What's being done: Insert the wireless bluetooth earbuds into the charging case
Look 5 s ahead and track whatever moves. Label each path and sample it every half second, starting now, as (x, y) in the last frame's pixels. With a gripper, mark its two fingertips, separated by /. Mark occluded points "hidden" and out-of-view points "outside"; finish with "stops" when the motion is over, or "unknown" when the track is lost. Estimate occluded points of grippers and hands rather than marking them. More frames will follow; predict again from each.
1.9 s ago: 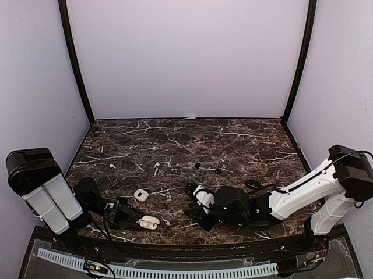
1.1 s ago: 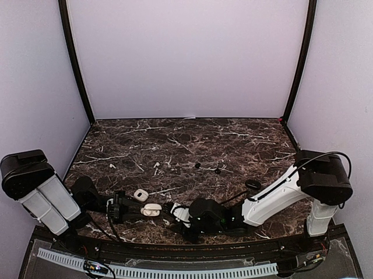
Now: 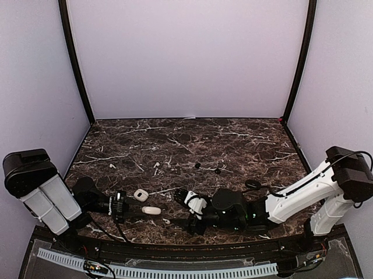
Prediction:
beige oval charging case: (152, 210) (151, 214) (150, 218) (151, 217) (152, 215) (151, 220) (151, 219) (151, 218) (151, 216) (152, 215) (152, 213)
robot's left gripper: (149, 206)/(149, 214) (149, 213)/(148, 220) (149, 215)/(148, 222) (149, 215)/(148, 222) (149, 214)/(148, 221) (149, 217)/(147, 224) (149, 216)/(148, 223) (149, 215)/(148, 222) (150, 213)/(149, 220) stops
robot's right gripper: (170, 221)/(179, 203) (160, 220)/(169, 194) (156, 225)/(162, 198) (151, 224)/(157, 198) (155, 215)/(164, 191) (162, 200)/(174, 178) (153, 226)/(157, 199) (149, 222)/(155, 198) (152, 218)/(156, 202) (154, 210)/(157, 199) (155, 209)/(160, 195)

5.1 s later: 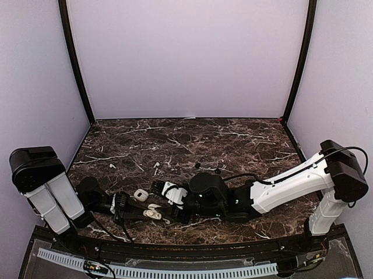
beige oval charging case: (153, 212) (154, 210) (155, 207) (154, 200) (151, 189) (147, 184) (145, 181) (146, 182) (149, 188) (153, 194) (156, 199)
beige earbud: (167, 221) (167, 221) (167, 221) (167, 221) (167, 221) hidden hidden hidden hidden (176, 217) (177, 220)
robot's left gripper: (151, 211)/(150, 218) (152, 209)/(151, 216) (153, 208)/(152, 214) (152, 203)/(152, 209) (148, 191)/(148, 197) (143, 183)/(144, 188) (142, 183)/(143, 188) (142, 183)/(144, 188) (145, 189)/(146, 195) (149, 195)/(149, 200) (153, 200)/(153, 205)
robot's right gripper: (156, 208)/(161, 194) (156, 208)/(163, 190) (157, 213)/(166, 188) (168, 211)/(176, 189) (172, 234)/(176, 220) (168, 230)/(174, 218) (166, 227)/(170, 218) (165, 222)/(168, 217) (172, 219)/(174, 216) (178, 218)/(179, 216) (180, 222)/(181, 220)

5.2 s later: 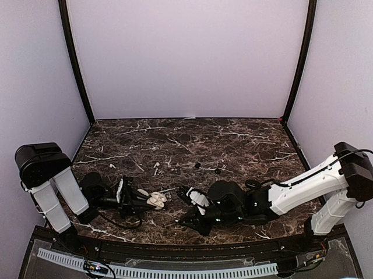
beige oval charging case: (157, 201) (157, 203) (158, 205) (158, 206) (159, 206) (159, 209) (160, 210) (160, 212) (161, 215) (163, 216) (163, 218)
beige earbud: (177, 221) (172, 217) (166, 214) (163, 212) (162, 212) (163, 213) (163, 215) (164, 217) (164, 218) (166, 220) (166, 222)
robot's left gripper: (154, 201)/(153, 207) (155, 206)/(153, 212) (155, 206)/(153, 212) (155, 207)/(154, 213) (155, 207)/(154, 213) (156, 208)/(155, 215) (157, 210)/(156, 216) (158, 210)/(157, 217) (158, 212)/(157, 219) (161, 216)/(160, 222) (162, 217)/(160, 224)
robot's right gripper: (180, 222)/(181, 220) (171, 212)/(173, 211) (168, 214)/(169, 213) (166, 213)/(167, 212) (165, 213)/(166, 212) (166, 214)/(167, 212) (167, 215)/(168, 213) (170, 216)/(171, 214) (169, 217)/(171, 216) (170, 219)/(172, 218) (170, 220)/(172, 219)

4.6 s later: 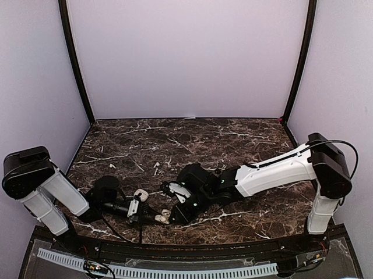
beige oval charging case: (163, 217) (163, 219) (163, 212) (163, 210) (163, 208) (161, 211) (160, 211) (154, 182) (133, 151) (140, 145) (156, 140)
beige earbud: (166, 221) (166, 222) (164, 216) (164, 213) (164, 211) (163, 214) hidden hidden hidden hidden hidden
robot's left gripper: (161, 216)/(160, 222) (161, 217)/(160, 224) (161, 212)/(160, 219) (160, 206)/(160, 213) (159, 207)/(158, 214) (158, 210)/(157, 216) (159, 210)/(157, 216) (152, 186)/(154, 190) (131, 147)/(134, 148) (126, 144)/(130, 143) (150, 142)/(153, 141)
robot's right gripper: (171, 219)/(172, 218) (169, 221)/(171, 220) (168, 217)/(172, 215) (169, 213)/(177, 208) (178, 208)/(183, 203) (183, 203)/(184, 202) (165, 210)/(165, 210) (191, 193)/(191, 192) (221, 158)/(221, 158) (226, 167)/(227, 167) (226, 164)/(226, 163)

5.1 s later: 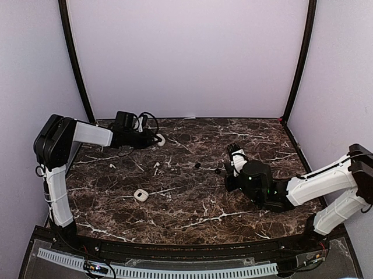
beige oval charging case: (160, 139) (168, 142) (170, 144) (171, 145) (173, 147) (174, 149) (176, 151) (177, 152) (178, 154) (180, 156) (181, 157)
robot's left gripper: (156, 142)/(160, 140) (164, 148)/(167, 146) (173, 153)/(175, 151) (173, 154)/(178, 148) (139, 159)/(155, 159) (129, 185)/(150, 190) (129, 192)/(149, 198) (133, 195)/(150, 201) (136, 194)/(147, 199) (135, 189)/(152, 198) (139, 194)/(153, 201)
robot's right gripper: (225, 164)/(226, 164) (225, 164)/(226, 164) (224, 166)/(225, 166) (224, 166)/(224, 166) (223, 167)/(224, 167) (221, 168)/(222, 168) (221, 168)/(222, 168) (220, 169)/(221, 168) (217, 170)/(217, 170) (202, 175)/(202, 175) (204, 173)/(205, 173)

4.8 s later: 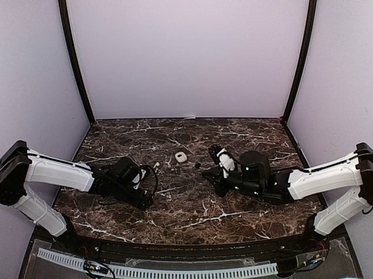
white square charging case: hidden hidden (155, 195) (162, 199) (168, 203) (169, 207) (171, 206) (179, 196) (187, 186) (182, 185) (174, 190)
robot's left gripper: (135, 194)/(151, 203) (143, 194)/(154, 200) (152, 192)/(160, 200) (164, 195)/(169, 206) (167, 198)/(172, 211) (168, 200)/(173, 213) (170, 199)/(175, 212) (170, 196)/(179, 217) (161, 188)/(170, 203) (166, 190)/(170, 206) (174, 193)/(172, 208)
robot's right gripper: (203, 174)/(204, 173) (204, 175)/(205, 174) (186, 179)/(195, 172) (175, 194)/(184, 191) (171, 199)/(179, 199) (169, 202)/(176, 203) (169, 203)/(174, 204) (173, 202)/(176, 203) (187, 185)/(190, 183) (186, 185)/(188, 182) (177, 192)/(178, 187)

